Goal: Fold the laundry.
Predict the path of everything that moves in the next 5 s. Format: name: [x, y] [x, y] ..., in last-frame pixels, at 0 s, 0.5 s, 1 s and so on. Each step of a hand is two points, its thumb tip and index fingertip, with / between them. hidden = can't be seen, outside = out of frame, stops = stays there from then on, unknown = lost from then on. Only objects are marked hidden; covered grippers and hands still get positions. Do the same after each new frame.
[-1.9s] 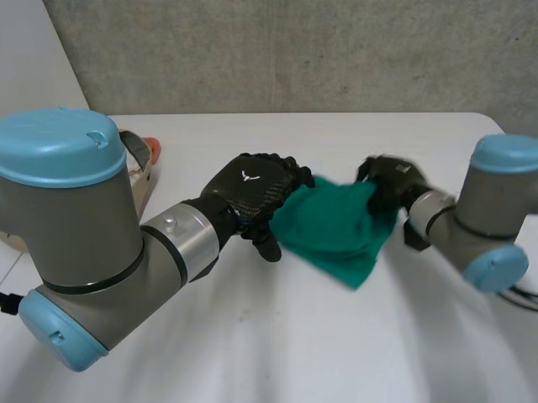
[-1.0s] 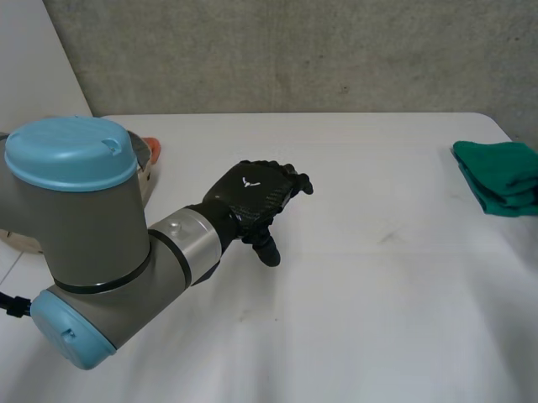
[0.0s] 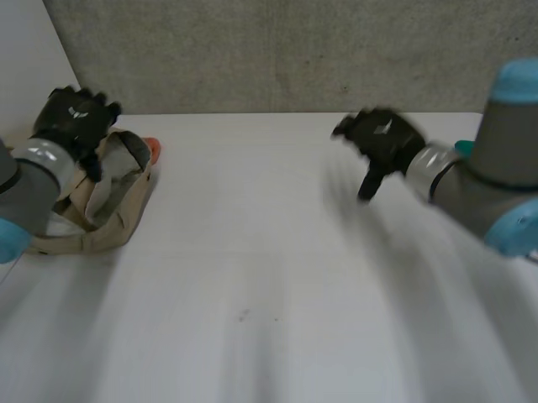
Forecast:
khaki shorts: [82, 191] [116, 199] [150, 207] [156, 208] [156, 208] [156, 208] [156, 208] [156, 208] [156, 203] [277, 212] [288, 217]
left robot hand: [96, 178]/[118, 112] [178, 185]/[197, 124] [261, 193]/[277, 137] [168, 190]/[182, 123] [118, 198]/[122, 131] [110, 197]/[112, 128] [113, 199]/[116, 129] [117, 203]/[122, 132] [118, 206]/[124, 134] [126, 203]/[134, 125] [161, 220]/[171, 159]
right robot hand: [363, 198]/[334, 133] [382, 221]/[352, 158] [401, 245]/[370, 182] [315, 270]/[276, 204] [222, 267]/[187, 226] [306, 217]/[284, 188] [273, 241]/[240, 208] [200, 287]/[150, 245] [200, 258]/[168, 233] [410, 210]/[392, 186] [417, 230]/[397, 208]

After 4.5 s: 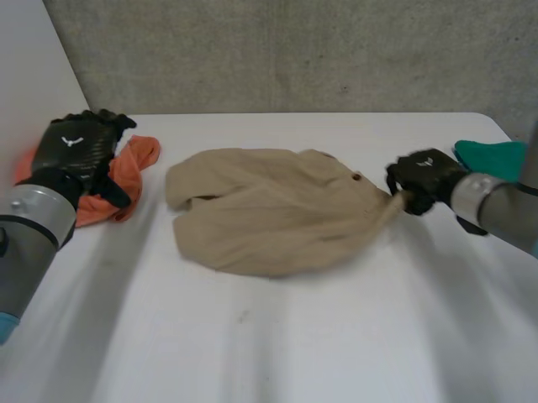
khaki shorts: [277, 212] [288, 217] [298, 222] [303, 228] [291, 235] [280, 239] [275, 236] [266, 230] [295, 237] [306, 65] [305, 170]
left robot hand: [126, 203]/[134, 125] [161, 220]/[171, 159] [196, 236]/[208, 193] [219, 246]/[233, 217] [195, 232]/[210, 203] [180, 217]/[194, 189] [191, 209]/[203, 182] [186, 218]/[198, 191] [199, 225]/[212, 198] outside [212, 250]/[227, 222]
right robot hand: [410, 210]/[392, 186] [417, 230]/[397, 208] [423, 251]/[403, 230] [432, 263]/[409, 242] [449, 243]/[422, 220] [448, 239]/[416, 204] [388, 287]/[350, 220] [373, 290]/[347, 255] [408, 232]/[382, 202] outside [385, 238]/[361, 210]

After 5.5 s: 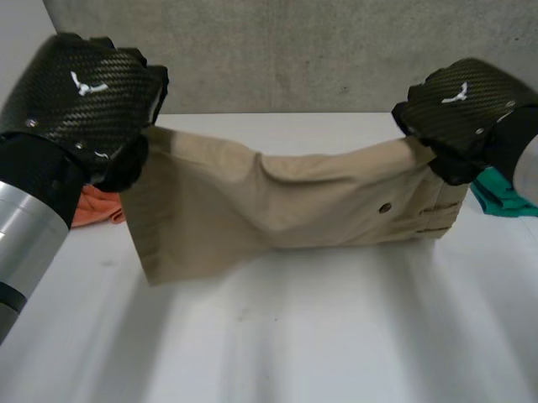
khaki shorts: [286, 204] [284, 204] [282, 203] [281, 203] [284, 227] [287, 250] [290, 274] [294, 266] [297, 258] [301, 250] [326, 209]
left robot hand: [134, 172]/[153, 130] [155, 211]/[173, 174] [175, 250]/[193, 217] [195, 290]/[214, 260] [200, 268]/[217, 241] [204, 245]/[221, 221] [208, 223]/[224, 201] [204, 253]/[219, 229] [200, 283]/[213, 256] [195, 312]/[207, 284] [228, 176]/[240, 131]
right robot hand: [444, 173]/[409, 136] [419, 198]/[387, 164] [395, 223]/[365, 192] [370, 248]/[343, 220] [384, 277]/[354, 247] [399, 305]/[365, 274] [414, 334]/[376, 301] [410, 317]/[380, 284] [407, 300]/[384, 268] [403, 283]/[388, 252] [411, 193]/[398, 158]

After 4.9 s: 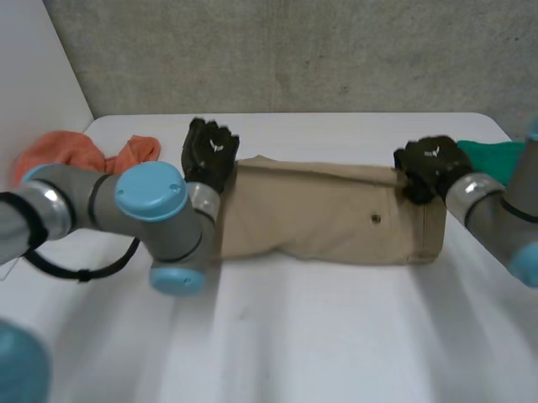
khaki shorts: [326, 212] [326, 200] [326, 200] [337, 200] [338, 200] [311, 203] [307, 210] [306, 211] [304, 211] [302, 210] [300, 205]
left robot hand: [225, 181]/[236, 141] [239, 156]/[255, 90] [229, 206]/[241, 133] [222, 235]/[231, 157] [213, 219]/[221, 139] [231, 181]/[242, 102] [261, 183]/[282, 110] [259, 219]/[286, 156] [255, 235]/[296, 158] [257, 243]/[310, 155] [262, 243]/[317, 152]
right robot hand: [412, 197]/[398, 168] [406, 178]/[394, 118] [404, 224]/[392, 174] [431, 236]/[418, 198] [402, 208]/[381, 179] [316, 198]/[292, 151] [345, 205]/[332, 142] [359, 219]/[345, 162] [345, 247]/[326, 188] [335, 259]/[311, 199] [329, 242]/[307, 192]

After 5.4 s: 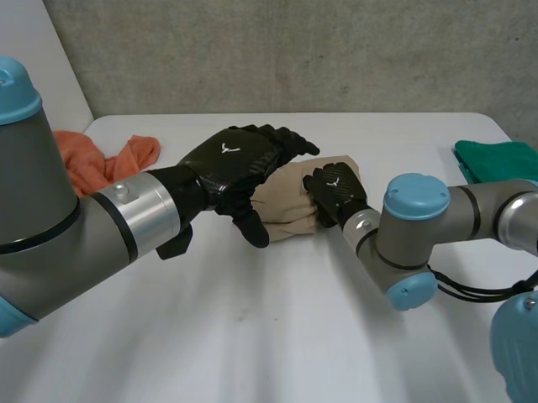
khaki shorts: [298, 200] [388, 205] [460, 129] [504, 165] [509, 168] stops
orange towel: [86, 178] [86, 178] [86, 178] [86, 178] [86, 178] [86, 178] [86, 178] [90, 173] [178, 199] [299, 249] [299, 249]
left robot hand: [262, 243]/[318, 152] [260, 238]/[314, 146] [261, 241]/[315, 149] [263, 248]/[318, 157] [266, 250]/[320, 160] [242, 219]/[286, 127] [140, 210]/[168, 140] [86, 191]/[101, 149] [187, 193]/[201, 145] [240, 242]/[263, 162] [172, 242]/[192, 179]
right robot hand: [324, 223]/[307, 186] [440, 221]/[414, 190] [479, 102]/[466, 74] outside outside [476, 96]/[476, 8] [408, 202]/[391, 122] [360, 279]/[332, 204] [378, 263]/[354, 189] [399, 260]/[371, 188] [401, 284]/[363, 215]

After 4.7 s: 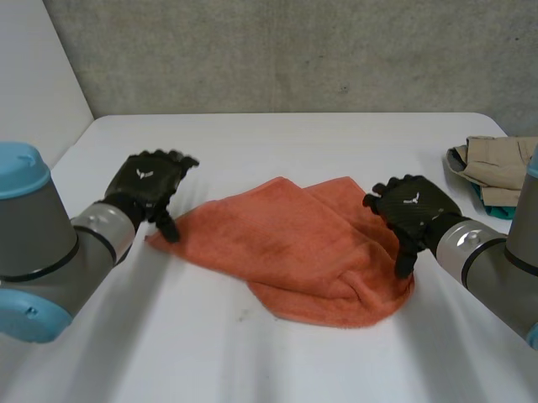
orange towel: [299, 249] [299, 249] [299, 249] [284, 231] [269, 213] [257, 202] [259, 220] [260, 237] [302, 107] [313, 197] [327, 224]
left robot hand: [174, 238]/[197, 163] [171, 245]/[189, 190] [178, 234]/[188, 213] [183, 180]/[196, 151] [188, 126]/[204, 90] [194, 92]/[213, 51] [206, 143]/[225, 102] [215, 179]/[234, 139] [195, 103]/[211, 64] [203, 178]/[219, 147] [197, 191]/[212, 160]
right robot hand: [402, 274]/[366, 201] [401, 291]/[361, 224] [397, 289]/[360, 225] [387, 205]/[357, 157] [378, 122]/[355, 89] [362, 81]/[343, 57] [321, 208]/[293, 165] [283, 301]/[254, 257] [346, 97]/[335, 67] [366, 216]/[337, 155] [403, 256]/[369, 193]

